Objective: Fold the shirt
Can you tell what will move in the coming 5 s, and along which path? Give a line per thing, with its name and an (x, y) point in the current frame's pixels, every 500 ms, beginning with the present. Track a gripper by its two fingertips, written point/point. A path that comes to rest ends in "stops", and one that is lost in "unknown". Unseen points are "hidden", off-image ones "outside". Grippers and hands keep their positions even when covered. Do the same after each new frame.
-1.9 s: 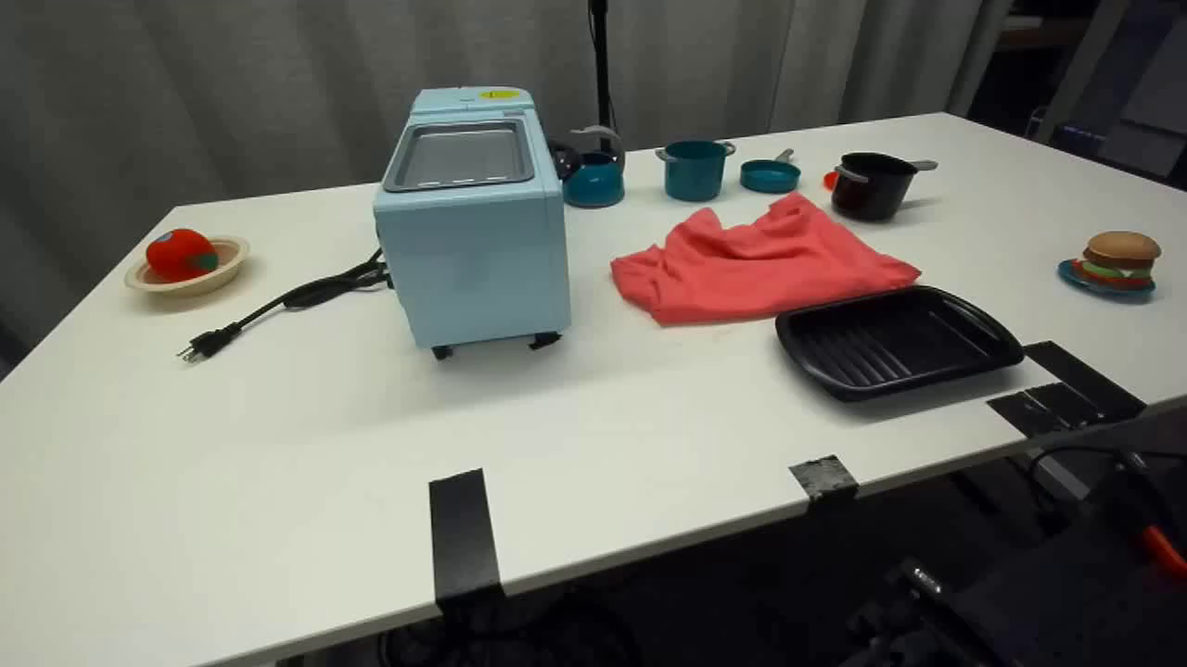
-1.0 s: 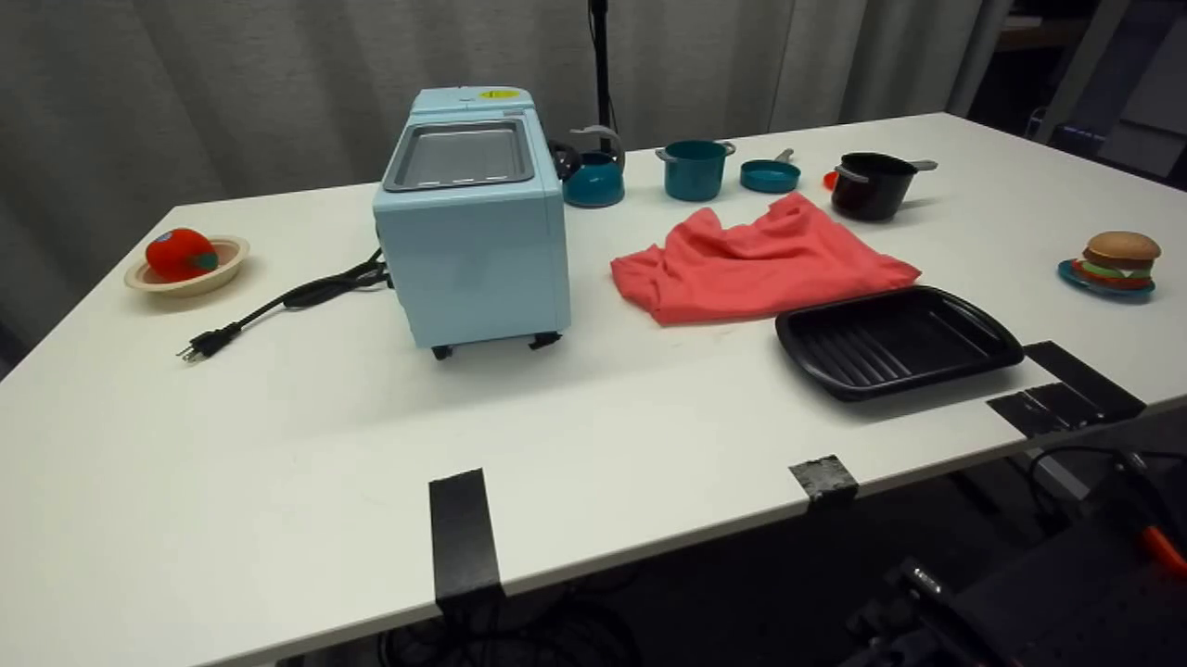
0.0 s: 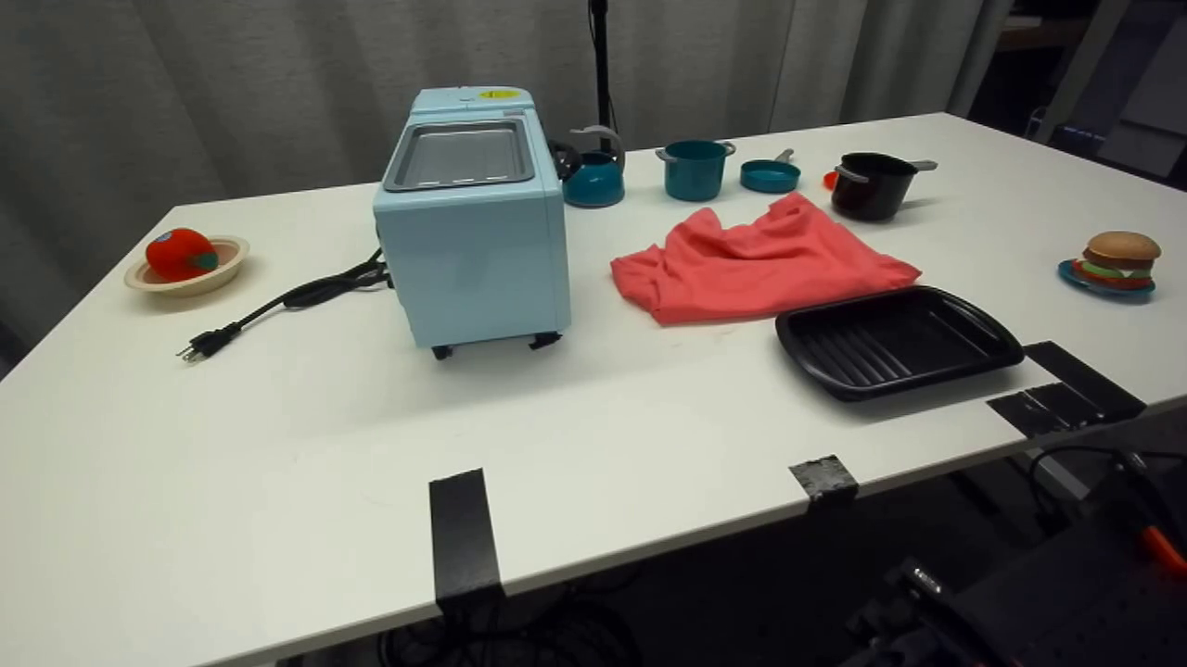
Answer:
gripper: outside outside outside (858, 94)/(815, 110) (808, 113)/(765, 129) (789, 149)/(746, 169) (758, 232)/(719, 257) (707, 266)/(670, 294) (680, 264)/(644, 292) (669, 260)/(636, 287) (669, 261)/(639, 283)

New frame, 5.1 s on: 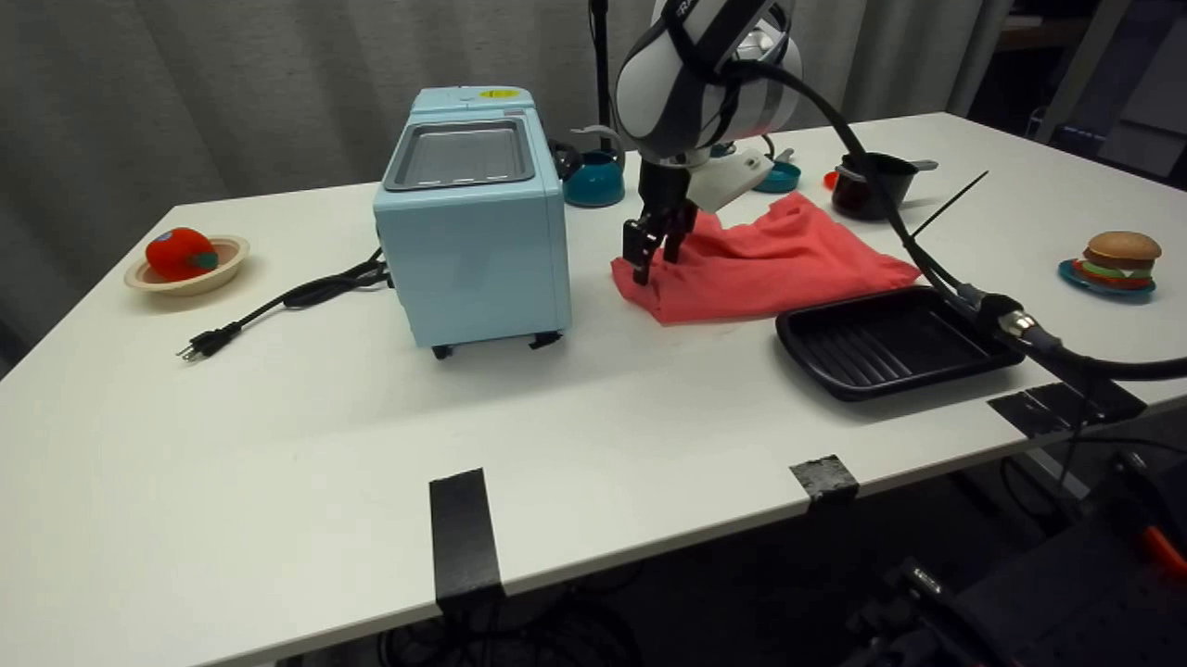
red shirt: (762, 265) (762, 265) (762, 265) (762, 265) (762, 265) (760, 267) (758, 270) (757, 264) (757, 248) (762, 240) (775, 246)
gripper: (668, 262)/(641, 282) (663, 266)/(655, 270) (669, 261)/(653, 271) (672, 257)/(648, 271) (677, 242)/(638, 265) (671, 286)/(634, 312) (656, 304)/(635, 319) (641, 285)/(641, 285) (656, 226)/(656, 226) (700, 179)/(700, 179) (782, 191)/(778, 192)

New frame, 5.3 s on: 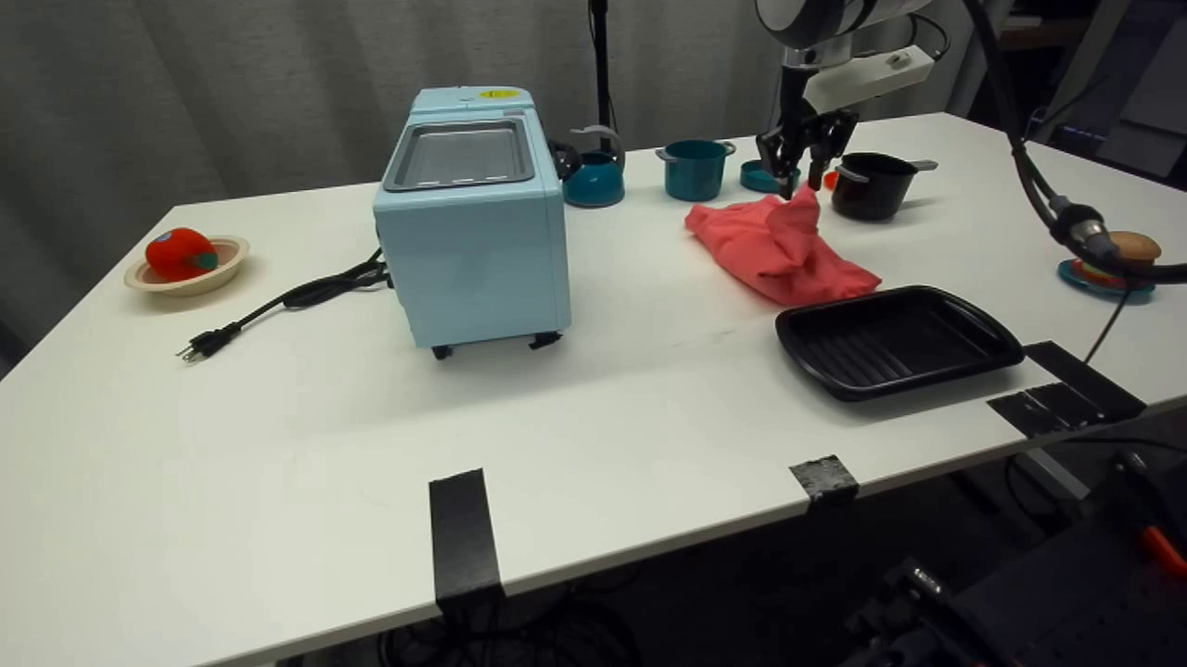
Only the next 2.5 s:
gripper: (812, 188)/(788, 197) (831, 169)/(778, 188) (820, 139)/(767, 159) (822, 82)/(765, 102) (834, 66)/(775, 86) (837, 67)/(778, 87)

